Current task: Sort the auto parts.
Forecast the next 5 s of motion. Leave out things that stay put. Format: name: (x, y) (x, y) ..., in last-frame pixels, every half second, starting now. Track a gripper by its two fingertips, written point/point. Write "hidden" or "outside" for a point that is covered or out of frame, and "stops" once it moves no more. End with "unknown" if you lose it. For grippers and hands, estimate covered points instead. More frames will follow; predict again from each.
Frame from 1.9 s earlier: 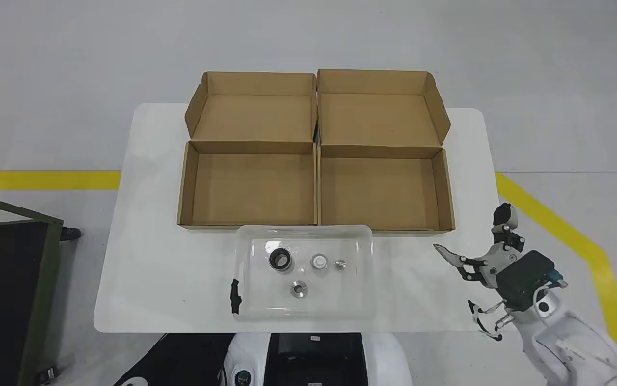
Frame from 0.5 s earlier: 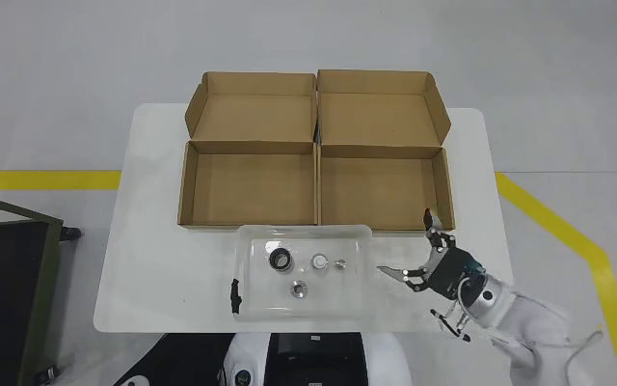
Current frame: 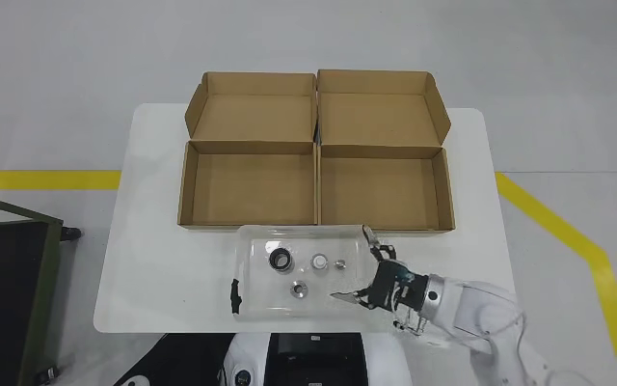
white spray bottle: (319, 262) (319, 262) (319, 262) (316, 259) (310, 254) (305, 249) (297, 225) (310, 191) (343, 173) (379, 165) (386, 168)
robot's right gripper: (332, 299)/(357, 230) (314, 305)/(331, 236) (314, 292)/(327, 240) (312, 282)/(321, 247) (311, 270)/(316, 250) (301, 269)/(307, 247) (290, 242)/(298, 217) (300, 200)/(309, 172) (348, 179)/(358, 147) (386, 178)/(394, 143) (400, 181)/(407, 145)

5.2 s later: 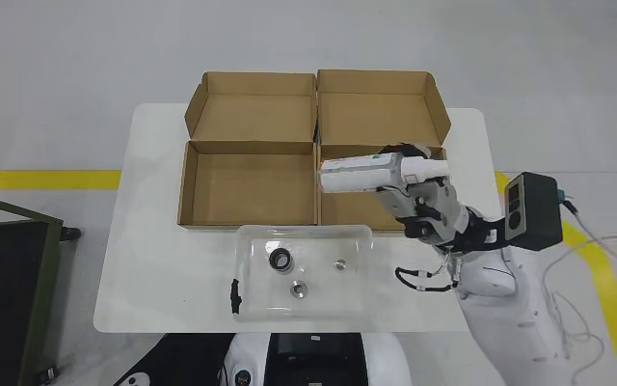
white spray bottle: (381, 173) (345, 180) (346, 179) (346, 178) (345, 182) (345, 186) stops
robot's right gripper: (382, 187)/(388, 153) (341, 191)/(350, 165) (336, 187)/(347, 168) (336, 180)/(348, 165) (334, 186)/(345, 172) (334, 187)/(344, 174) (326, 201)/(355, 165) (317, 208)/(353, 150) (313, 259)/(334, 187) (327, 301)/(332, 231) (333, 299)/(333, 238)

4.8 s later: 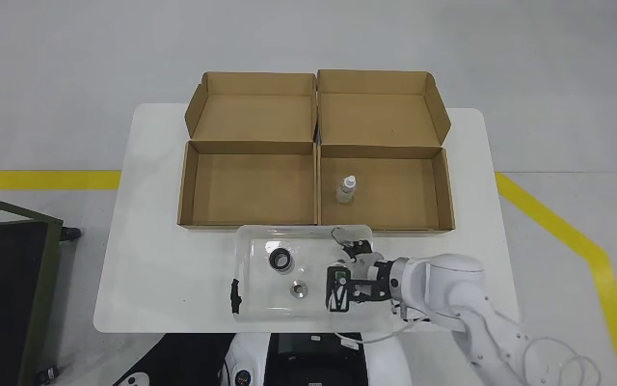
small yellowish bottle with silver cap: (339, 264) (339, 264) (339, 264) (333, 266) (326, 267) (314, 258) (297, 242) (303, 203) (338, 160) (367, 133) (365, 138)
robot's right gripper: (332, 299)/(335, 232) (333, 292)/(332, 243) (337, 278)/(336, 245) (337, 272)/(336, 253) (329, 269)/(328, 258) (303, 270)/(303, 257) (285, 251)/(288, 236) (296, 212)/(300, 197) (334, 169)/(338, 152) (378, 136)/(380, 118) (369, 143)/(372, 124)

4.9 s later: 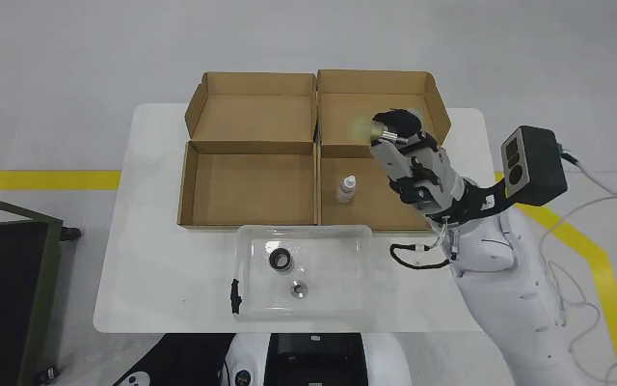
small yellowish bottle with silver cap: (373, 131) (331, 165) (340, 186) (368, 193) (379, 192) (375, 194) (369, 195) stops
robot's right gripper: (377, 141)/(379, 122) (329, 170)/(334, 154) (337, 199)/(342, 186) (366, 195)/(372, 185) (369, 197)/(375, 188) (370, 196)/(375, 188) (365, 199)/(370, 191) (354, 200)/(365, 182) (353, 199)/(364, 177) (337, 243)/(343, 217) (318, 278)/(320, 251)

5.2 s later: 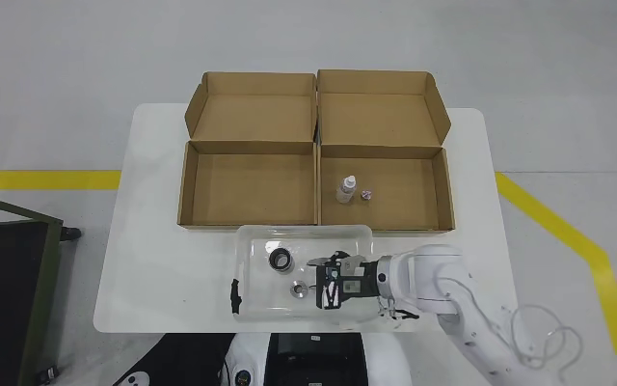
silver metal cylindrical part: (299, 289) (299, 289) (299, 289) (298, 288) (293, 285) (286, 270) (278, 248) (305, 216) (338, 196) (345, 192) (323, 197)
robot's right gripper: (311, 289)/(311, 262) (304, 302)/(302, 275) (301, 304)/(299, 276) (297, 302)/(295, 277) (292, 299)/(290, 280) (281, 289)/(281, 268) (273, 259)/(274, 236) (294, 229)/(298, 202) (333, 211)/(338, 180) (342, 207)/(346, 175) (306, 217)/(310, 191)

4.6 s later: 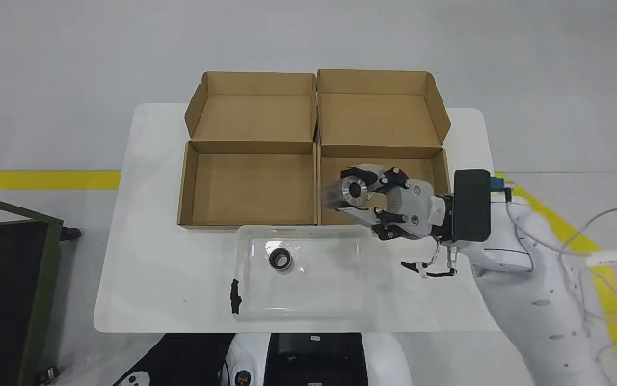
silver metal cylindrical part: (345, 192) (318, 198) (290, 205) (262, 211) (249, 202) (250, 195) (255, 189) (258, 190) hidden hidden (262, 193)
robot's right gripper: (338, 208)/(343, 176) (298, 221)/(302, 195) (275, 231)/(279, 209) (255, 222)/(260, 202) (239, 211)/(245, 192) (239, 209)/(245, 190) (247, 194)/(255, 178) (250, 191)/(258, 177) (248, 207)/(267, 172) (232, 215)/(256, 159) (236, 263)/(250, 192)

